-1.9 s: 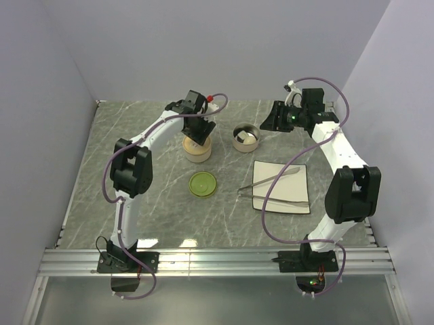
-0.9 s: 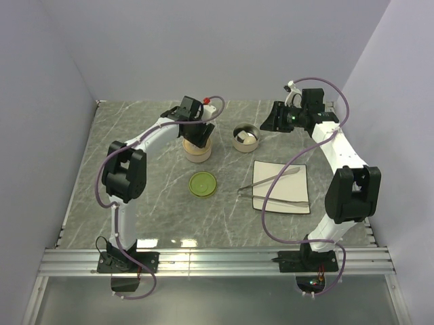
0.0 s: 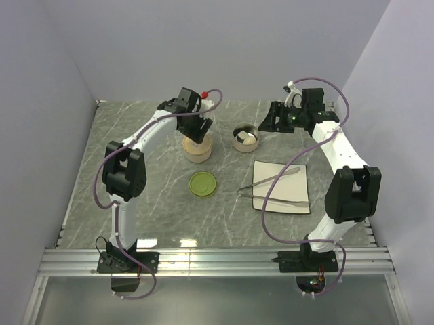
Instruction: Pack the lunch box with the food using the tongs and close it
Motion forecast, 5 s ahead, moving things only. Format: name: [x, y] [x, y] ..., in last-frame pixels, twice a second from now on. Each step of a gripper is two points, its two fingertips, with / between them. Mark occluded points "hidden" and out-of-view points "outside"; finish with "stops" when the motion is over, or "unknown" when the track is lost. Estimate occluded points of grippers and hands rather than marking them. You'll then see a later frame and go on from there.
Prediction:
green round lid: [203, 184] [203, 184] [203, 184] [203, 184] [203, 182] [210, 181] [224, 180] [231, 173] [231, 171] [231, 174] [230, 177]
robot's left gripper: [191, 135]/[202, 142] [191, 139]/[198, 148] [190, 181]/[190, 191] [195, 188]/[192, 194] [194, 190]/[192, 193] [197, 193]/[197, 194] [217, 189]/[217, 190] [222, 175]/[222, 176] [223, 176]/[223, 177] [224, 180]/[224, 180] [225, 182]/[225, 182]
robot's right gripper: [259, 128]/[271, 129] [259, 132]/[271, 133] [259, 135]/[271, 134] [258, 138]/[271, 137] [258, 139]/[271, 137] [259, 140]/[272, 136] [265, 150]/[276, 139] [256, 168]/[262, 155] [244, 172]/[248, 159] [241, 173]/[243, 162] [241, 169]/[241, 166]

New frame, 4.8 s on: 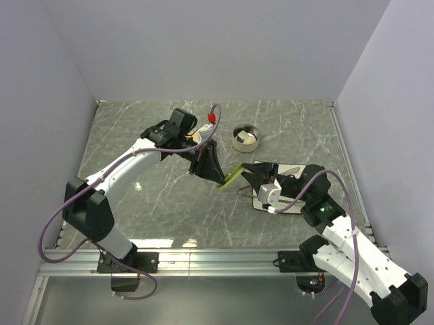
green round lid: [231, 177] [229, 177] [234, 165] [239, 150] [245, 134] stops
robot's left gripper: [225, 181]/[225, 182] [225, 181]/[224, 183] [211, 150]/[211, 161] [202, 135]/[208, 153] [195, 135]/[204, 152] [194, 137]/[204, 153] stops
robot's right gripper: [240, 172]/[242, 164] [241, 168]/[241, 168] [247, 150]/[247, 150] [259, 125]/[259, 125] [262, 130]/[262, 130] [259, 133]/[259, 133] [259, 133]/[259, 133] [260, 133]/[260, 133] [258, 134]/[258, 134] [257, 135]/[259, 137] [260, 128]/[266, 131]

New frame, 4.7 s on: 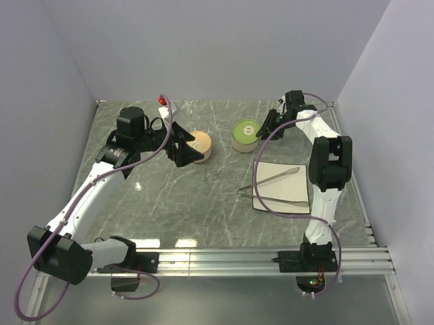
robot's right gripper: [257, 135]/[261, 139] [262, 120]/[269, 122] [258, 118]/[264, 117] [258, 126]/[263, 125] [257, 128]/[261, 128] [258, 127]/[258, 127] [256, 125]/[256, 125] [257, 126]/[257, 126] [257, 129]/[257, 129] [254, 129]/[260, 129] [243, 119]/[249, 118]

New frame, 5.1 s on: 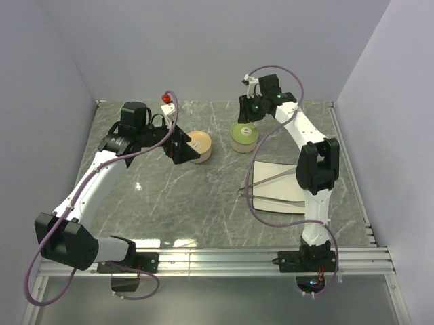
round container with tan lid: [197, 147] [197, 147] [197, 147] [197, 147] [197, 147] [197, 147] [197, 147] [197, 147] [198, 147] [198, 149] [196, 157]
green round lid: [244, 133] [244, 133] [244, 133] [244, 133] [244, 133] [244, 133] [243, 133] [241, 134] [237, 137] [230, 146] [224, 158]
steel-lined beige food container: [244, 139] [244, 139] [244, 139] [244, 139] [244, 139] [244, 139] [243, 139] [241, 140] [237, 143] [230, 152] [224, 164]
robot's left gripper: [191, 140]/[200, 155] [191, 141]/[200, 156] [191, 141]/[200, 156] [191, 141]/[200, 156] [183, 138]/[194, 151] [180, 137]/[192, 148] [175, 129]/[189, 132] [181, 131]/[194, 132] [188, 135]/[197, 137] [190, 138]/[194, 141] [185, 150]/[188, 155]
robot's right gripper: [239, 122]/[246, 120] [237, 131]/[246, 128] [237, 134]/[246, 130] [235, 135]/[246, 130] [236, 131]/[249, 125] [253, 118]/[265, 116] [248, 123]/[259, 122] [245, 131]/[253, 131] [241, 135]/[248, 136] [233, 144]/[239, 143] [227, 155]/[233, 153]

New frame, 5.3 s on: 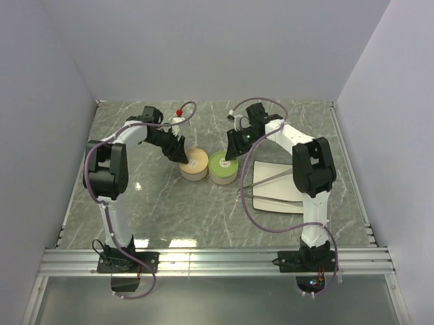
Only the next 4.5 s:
round container with tan lid: [194, 165] [194, 163] [194, 162] [193, 164] [189, 180] [185, 195] stops
green round lid: [223, 165] [222, 168] [221, 169] [221, 169] [219, 177] [217, 188] [217, 194] stops
steel-lined beige food container: [223, 170] [222, 173] [221, 174] [221, 175] [219, 183] [217, 193] [217, 199] stops
robot's left gripper: [184, 156]/[188, 162] [188, 151]/[194, 157] [191, 145]/[198, 150] [196, 148]/[202, 151] [192, 170]/[195, 173] [189, 182]/[193, 186] [188, 183]/[192, 189] [187, 169]/[193, 177] [172, 133]/[186, 145] [157, 146]/[175, 155]
robot's right gripper: [226, 160]/[231, 158] [223, 164]/[230, 162] [222, 164]/[230, 162] [220, 165]/[229, 163] [219, 172]/[227, 170] [216, 185]/[222, 181] [217, 190]/[222, 186] [214, 182]/[221, 175] [232, 145]/[241, 138] [263, 161]/[277, 156]

